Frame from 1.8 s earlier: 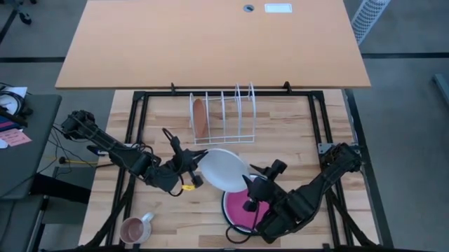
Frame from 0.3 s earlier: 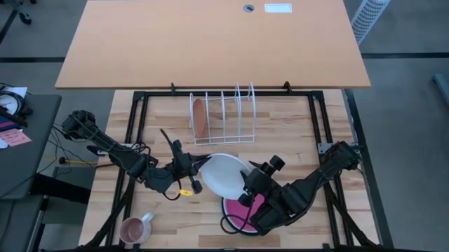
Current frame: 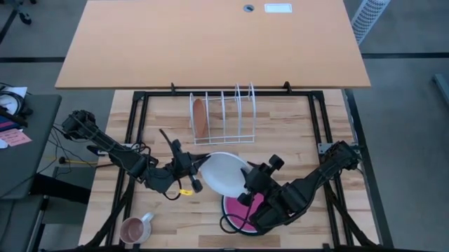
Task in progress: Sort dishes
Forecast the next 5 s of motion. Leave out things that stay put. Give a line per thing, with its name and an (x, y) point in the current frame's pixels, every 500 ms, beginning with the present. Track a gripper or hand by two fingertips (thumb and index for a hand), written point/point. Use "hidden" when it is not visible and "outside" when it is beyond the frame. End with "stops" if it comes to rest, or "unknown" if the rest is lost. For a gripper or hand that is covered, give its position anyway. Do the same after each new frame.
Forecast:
small white plate: (226, 174) (227, 172) (235, 181) (243, 160) (253, 130) (284, 88) (293, 112) (274, 142) (272, 157) stops
robot's left gripper: (210, 155)/(210, 155) (210, 157)/(211, 160) (198, 149)/(201, 157) (195, 141)/(198, 149) (208, 146)/(211, 156) (212, 139)/(214, 149) (217, 140)/(219, 149) (216, 144)/(219, 153) (228, 157)/(230, 166) (236, 158)/(240, 167) (238, 143)/(246, 158)
robot's right gripper: (243, 167)/(248, 161) (245, 165)/(246, 164) (251, 170)/(251, 169) (263, 152)/(264, 151) (275, 124)/(276, 123) (303, 81)/(305, 80) (308, 101)/(309, 100) (292, 135)/(293, 134) (290, 148)/(290, 147) stops

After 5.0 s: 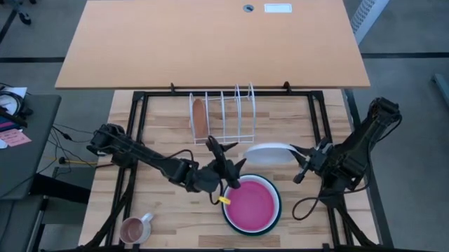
small white plate: (271, 154) (271, 153) (270, 151) (266, 145) (254, 137) (238, 128) (224, 113) (213, 104) (213, 103) (214, 106) (214, 110)
human hand: outside outside outside outside outside outside outside (161, 248)/(158, 242) (171, 236)/(167, 225) (184, 230)/(178, 218) (189, 231)/(184, 217)
robot's left gripper: (238, 143)/(246, 158) (245, 139)/(251, 150) (250, 140)/(251, 142) (248, 133)/(248, 133) (238, 121)/(238, 121) (234, 117)/(234, 117) (218, 93)/(218, 93) (207, 88)/(207, 88) (209, 86)/(209, 86) (213, 87)/(213, 87) (214, 91)/(214, 91)
robot's right gripper: (288, 146)/(289, 145) (288, 146)/(289, 145) (289, 146)/(290, 145) (287, 149)/(290, 144) (287, 149)/(291, 142) (286, 151)/(290, 144) (284, 151)/(288, 145) (284, 139)/(289, 133) (285, 131)/(290, 126) stops

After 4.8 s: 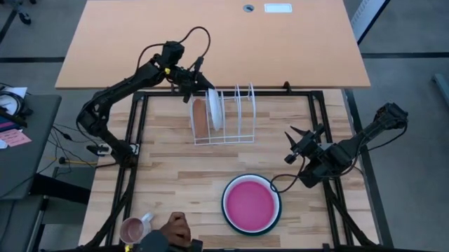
human hand: (189, 230)/(183, 216) (190, 233)/(184, 218) (194, 233)/(188, 217) (199, 230)/(193, 213) (200, 232)/(193, 214) (200, 234)/(192, 215) (201, 232)/(193, 216) (203, 226)/(193, 217) (202, 228)/(191, 219) (201, 232)/(191, 225) (198, 235)/(186, 229)
robot's left gripper: (214, 89)/(214, 89) (212, 94)/(212, 94) (215, 96)/(215, 96) (220, 97)/(220, 97) (219, 99)/(219, 99) (218, 102)/(218, 102) (222, 95)/(221, 98) (225, 87)/(221, 97) (225, 86)/(221, 97) (225, 87)/(221, 98) (223, 90)/(218, 101)

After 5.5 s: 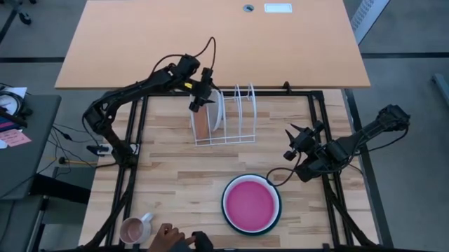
pink plate: (250, 206) (250, 206) (250, 206) (250, 206) (250, 206) (250, 206) (250, 206) (253, 208) (255, 211) (257, 213) (260, 215)
robot's left gripper: (219, 91)/(215, 102) (211, 110)/(208, 122) (215, 154)/(213, 167) (222, 170)/(224, 182) (222, 171)/(224, 182) (227, 177)/(230, 188) (227, 184)/(228, 195) stops
robot's right gripper: (285, 129)/(290, 124) (285, 133)/(289, 128) (276, 155)/(280, 150) (264, 185)/(266, 179) (270, 199)/(271, 193) (269, 194)/(271, 189) (270, 202)/(273, 197) (272, 203)/(276, 199) (271, 201)/(275, 198) (272, 198)/(273, 198) (267, 190)/(267, 190)

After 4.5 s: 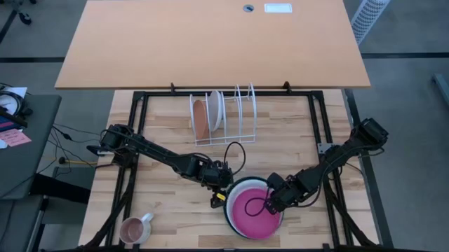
pink plate: (257, 213) (260, 215) (264, 217) (266, 218) (268, 220) (269, 223) (269, 223) (269, 223) (269, 223) (267, 216) (260, 198)
large glossy white plate: (255, 209) (255, 211) (256, 213) (257, 214) (256, 213) (255, 211) (250, 204) (243, 195) (241, 192) stops
dark green plate: (253, 207) (254, 210) (255, 212) (256, 213) (255, 212) (254, 210) (250, 204) (244, 195) (242, 191) stops
robot's left gripper: (226, 184)/(227, 195) (226, 184)/(227, 195) (224, 190)/(225, 201) (234, 196)/(235, 207) (242, 204)/(241, 215) (236, 195)/(236, 206) (233, 187)/(233, 198) (227, 174)/(229, 185) (226, 168)/(228, 179) (224, 168)/(226, 180) (217, 165)/(219, 179)
robot's right gripper: (272, 198)/(273, 198) (267, 190)/(267, 190) (274, 192)/(274, 192) (282, 197)/(282, 197) (283, 198)/(283, 198) (283, 199)/(283, 198) (283, 199)/(283, 198) (283, 200)/(283, 199) (283, 200)/(283, 199) (280, 194)/(280, 194) (277, 177)/(277, 177)

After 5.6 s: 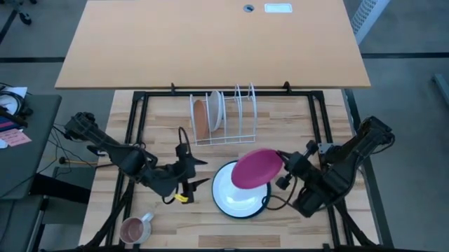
pink plate: (257, 169) (271, 141) (268, 154) (265, 166) (259, 165) (263, 188) (266, 176) (297, 196) (307, 203) (301, 196) (309, 198)
robot's left gripper: (207, 164)/(209, 178) (203, 160)/(206, 174) (199, 156)/(203, 169) (197, 153)/(203, 166) (198, 155)/(203, 168) (201, 157)/(206, 170) (206, 159)/(210, 173) stops
robot's right gripper: (278, 151)/(278, 150) (294, 126)/(294, 126) (285, 141)/(285, 141) (286, 148)/(286, 148) (279, 145)/(279, 145) (285, 167)/(285, 167) (275, 164)/(275, 164) (299, 212)/(299, 212) (280, 158)/(280, 158) (282, 165)/(282, 165) (295, 180)/(295, 180)

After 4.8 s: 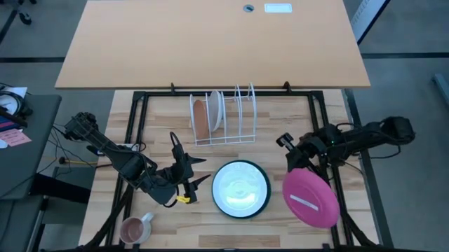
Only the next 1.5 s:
pink plate: (311, 198) (305, 199) (300, 200) (295, 201)
robot's left gripper: (206, 160)/(210, 174) (209, 162)/(214, 175) (214, 164)/(217, 177) (215, 166)/(218, 180)
robot's right gripper: (290, 170)/(290, 170) (293, 185)/(293, 185) (287, 182)/(287, 182) (274, 162)/(274, 162)

